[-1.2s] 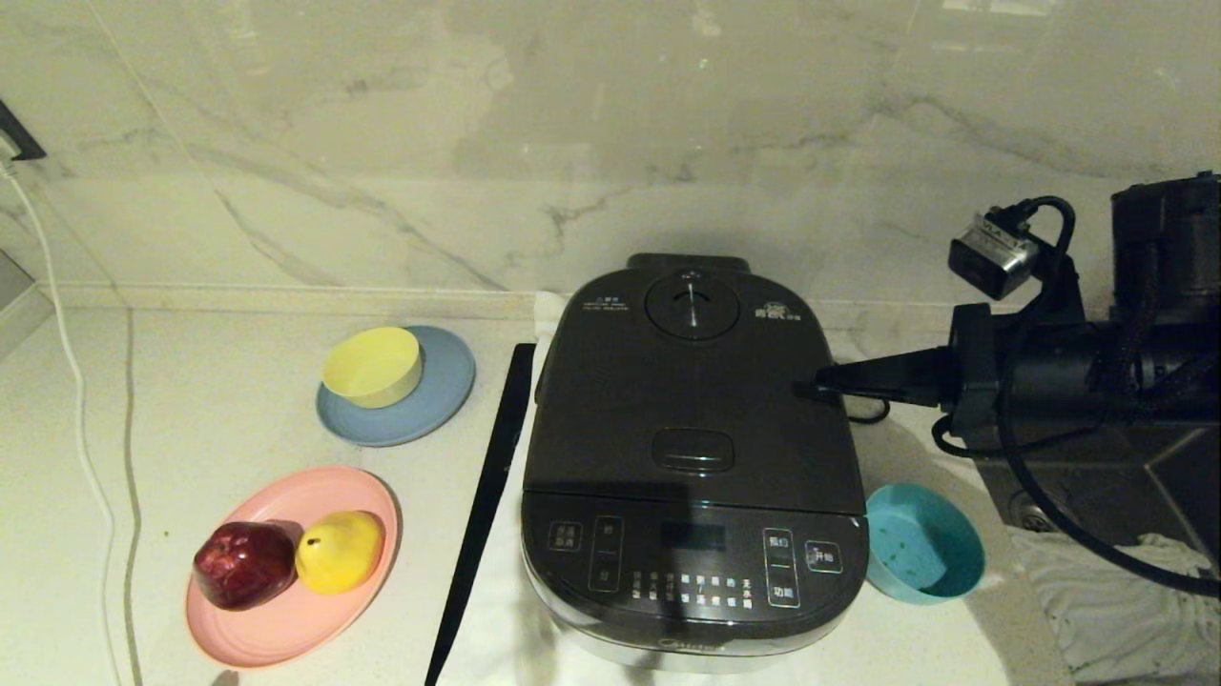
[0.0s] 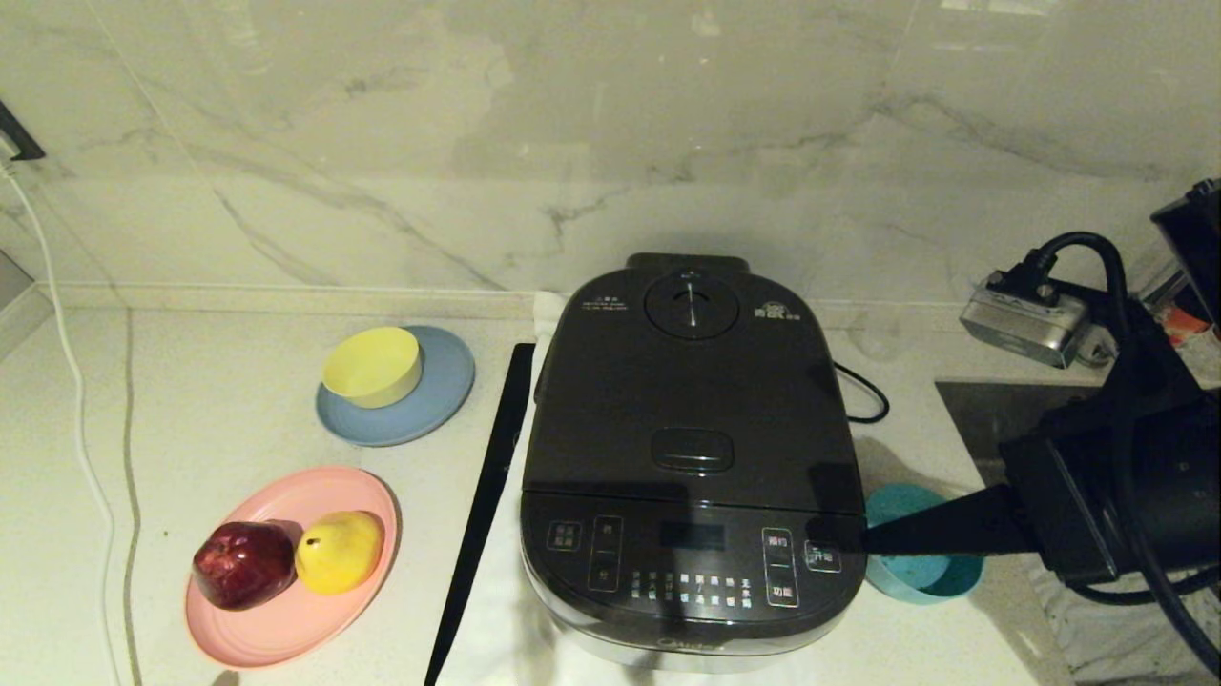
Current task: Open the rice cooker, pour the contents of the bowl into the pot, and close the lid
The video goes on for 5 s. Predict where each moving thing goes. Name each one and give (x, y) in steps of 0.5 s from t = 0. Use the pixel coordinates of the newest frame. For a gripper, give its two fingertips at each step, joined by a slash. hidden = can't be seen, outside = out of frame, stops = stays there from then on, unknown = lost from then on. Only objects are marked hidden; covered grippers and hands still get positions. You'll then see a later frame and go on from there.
robot's right gripper: (862, 543)/(863, 543) (843, 595)/(844, 595) (816, 578)/(817, 578) (811, 539)/(812, 539) (816, 519)/(817, 519) (814, 529)/(816, 529) (814, 540)/(815, 540) (814, 547)/(815, 547) (810, 552)/(812, 552) stops

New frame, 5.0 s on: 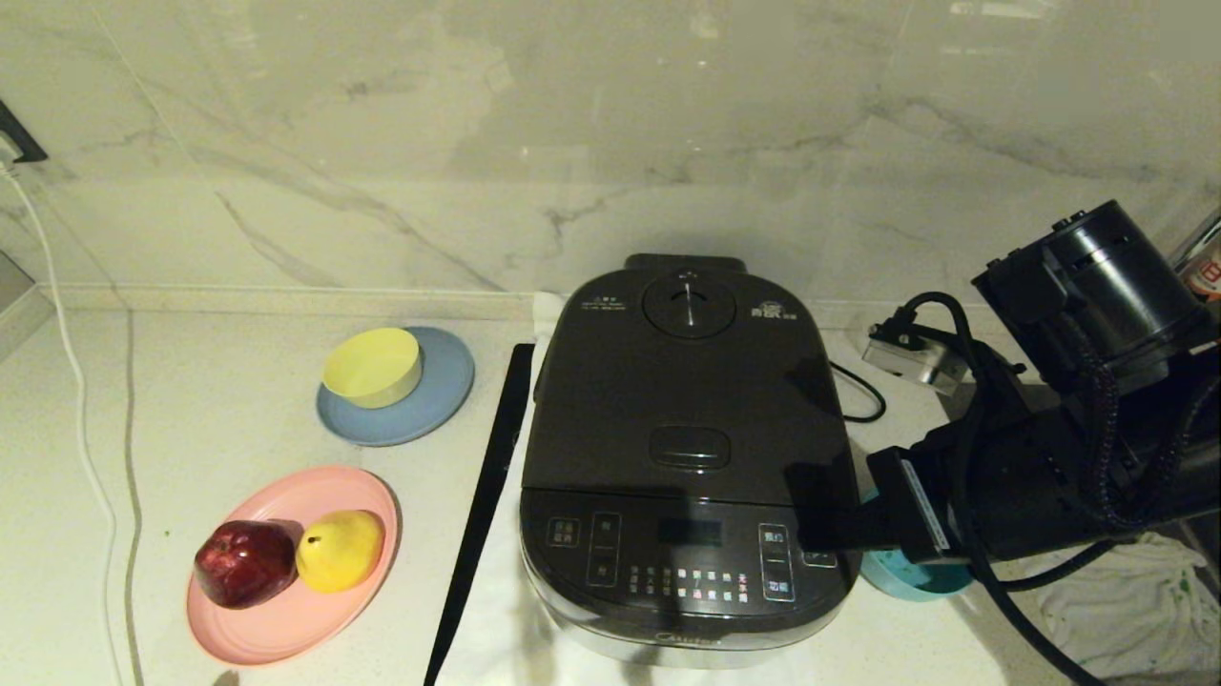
robot's right gripper: (803, 546)/(804, 546) (806, 553)/(807, 553) (815, 534)/(816, 535) (868, 480)/(869, 481) (982, 394)/(983, 395) (1182, 388)/(1185, 389) outside outside outside outside outside

